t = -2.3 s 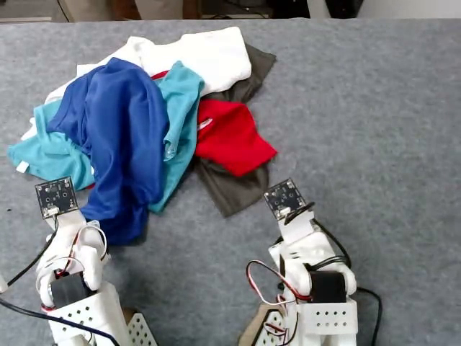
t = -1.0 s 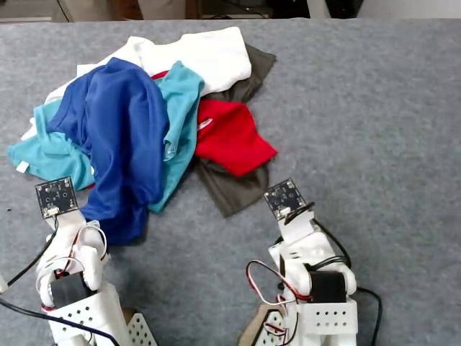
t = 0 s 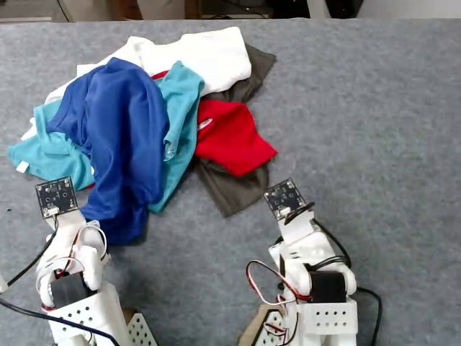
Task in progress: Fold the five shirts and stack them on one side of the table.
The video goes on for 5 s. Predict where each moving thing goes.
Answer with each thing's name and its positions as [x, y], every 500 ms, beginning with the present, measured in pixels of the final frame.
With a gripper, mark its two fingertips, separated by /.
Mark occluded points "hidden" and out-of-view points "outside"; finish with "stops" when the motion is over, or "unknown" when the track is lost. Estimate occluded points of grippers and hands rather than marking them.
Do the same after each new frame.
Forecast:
royal blue shirt: [115, 146] [115, 146] [115, 146] [115, 146] [115, 146] [115, 146] [110, 147] [105, 149] [132, 122] [242, 62] [321, 98]
left gripper: [84, 229]/[76, 231] [85, 231]/[78, 232] [75, 234]/[68, 236] [67, 232]/[60, 235] [61, 230]/[55, 234] [64, 232]/[58, 236] [65, 233]/[59, 236] [65, 233]/[59, 236] [65, 232]/[59, 236] [65, 232]/[59, 236] [70, 221]/[64, 225]
right gripper: [287, 228]/[294, 225] [287, 228]/[294, 225] [280, 225]/[287, 222] [267, 217]/[274, 213] [238, 202]/[247, 195] [148, 159]/[166, 141] [115, 134]/[134, 118] [120, 118]/[128, 112] [146, 74]/[153, 70] [275, 18]/[284, 17] [358, 50]/[366, 51]

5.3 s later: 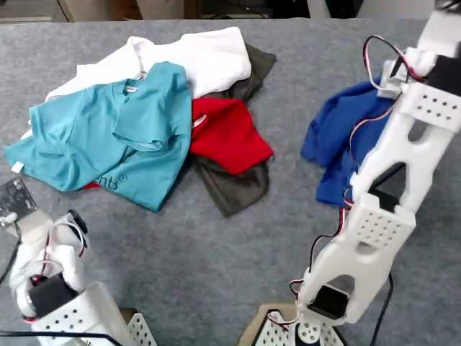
royal blue shirt: [362, 136] [349, 137] [337, 139] [337, 139] [337, 139] [337, 139] [336, 138] [335, 138] [335, 138] [333, 138] [330, 140]
turquoise shirt: [109, 136] [109, 136] [109, 136] [82, 149] [54, 162] [36, 169] [34, 167] [31, 165] [27, 183] [23, 203] [20, 214]
red shirt: [192, 133] [192, 133] [192, 133] [147, 134] [101, 135] [73, 136] [72, 137] [70, 138] [45, 153] [23, 168] [13, 177]
white shirt: [150, 81] [150, 81] [150, 81] [134, 81] [118, 81] [108, 81] [106, 80] [105, 80] [74, 88] [40, 97] [18, 101]
dark olive shirt: [223, 130] [223, 130] [223, 130] [203, 121] [183, 113] [171, 108] [169, 108] [167, 108] [122, 121] [77, 132] [49, 136]
left gripper: [73, 212]/[67, 216] [143, 163]/[120, 161] [212, 114]/[173, 107] [152, 115]/[122, 111] [91, 116]/[72, 116] [68, 114]/[51, 116] [101, 108]/[75, 107] [134, 102]/[99, 99] [84, 111]/[61, 109] outside outside
right gripper: [396, 83]/[403, 85] [367, 96]/[374, 98] [339, 110]/[345, 110] [338, 110]/[344, 110] [337, 110]/[344, 110] [337, 109]/[343, 110] [336, 109]/[342, 110] [335, 108]/[342, 109] [335, 108]/[341, 109] [332, 110]/[338, 110] [327, 112]/[333, 112]

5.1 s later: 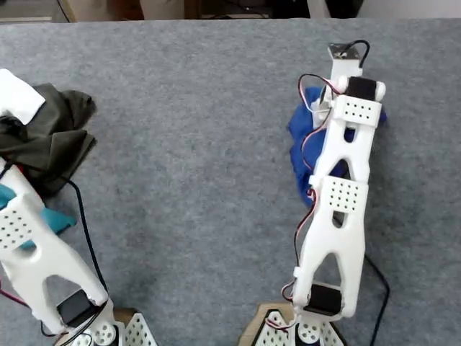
royal blue shirt: [329, 140] [293, 150] [257, 160] [244, 175] [245, 182] [245, 182] [257, 177] [286, 167] [291, 168] [291, 172] [290, 176]
left gripper: outside outside [20, 186]/[12, 191] [34, 195]/[26, 200] [51, 205]/[44, 209] [65, 211]/[58, 215] [73, 215]/[66, 218] [73, 215]/[66, 218] [77, 214]/[69, 217] [80, 214]/[73, 216] [84, 213]/[77, 216]
right gripper: [326, 112]/[332, 112] [296, 108]/[302, 106] [266, 103]/[273, 100] [265, 125]/[280, 116] [252, 145]/[270, 134] [219, 153]/[233, 142] [232, 150]/[242, 143] [315, 132]/[323, 129] [321, 123]/[329, 121] [309, 116]/[316, 114] [296, 109]/[304, 107]

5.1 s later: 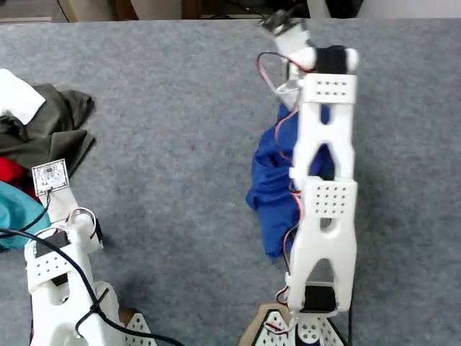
royal blue shirt: [290, 177] [312, 164] [338, 175] [344, 185] [334, 168] [301, 120] [279, 105] [267, 132] [254, 159] [249, 171] [249, 173]
left gripper: [85, 213]/[78, 216] [128, 204]/[117, 203] [223, 204]/[204, 193] [285, 199]/[270, 188] [271, 162]/[265, 160] [225, 93]/[217, 92] [191, 72]/[181, 72] [176, 89]/[161, 89] [162, 106]/[142, 106] [169, 126]/[152, 125] [192, 148]/[183, 147]
right gripper: [294, 108]/[301, 105] [368, 105]/[374, 105] [439, 143]/[444, 147] [449, 171]/[453, 176] [443, 163]/[448, 167] [422, 127]/[428, 130] [398, 101]/[404, 102] [369, 105]/[376, 105] [340, 108]/[347, 107] [330, 116]/[337, 114] [333, 128]/[340, 125]

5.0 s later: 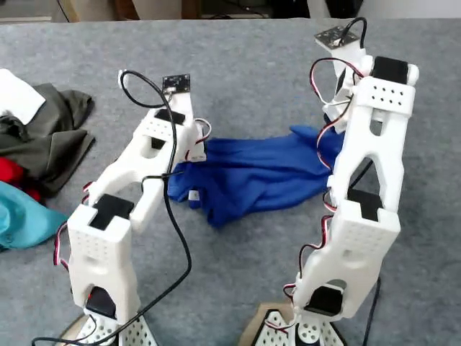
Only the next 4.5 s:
royal blue shirt: [249, 173] [244, 154] [135, 128] [85, 132] [134, 152] [183, 172] [203, 180] stops
left gripper: [192, 148]/[183, 147] [179, 111]/[172, 111] outside outside outside [173, 107]/[144, 105] [163, 108]/[140, 107] [147, 110]/[132, 112] [131, 113]/[125, 117] [128, 113]/[123, 118]
right gripper: [333, 128]/[340, 125] [309, 112]/[317, 109] [213, 76]/[219, 72] [179, 66]/[187, 61] [228, 80]/[237, 73] [276, 94]/[287, 86] [277, 103]/[289, 95] [246, 109]/[259, 102] [215, 116]/[229, 108] [206, 122]/[215, 117]

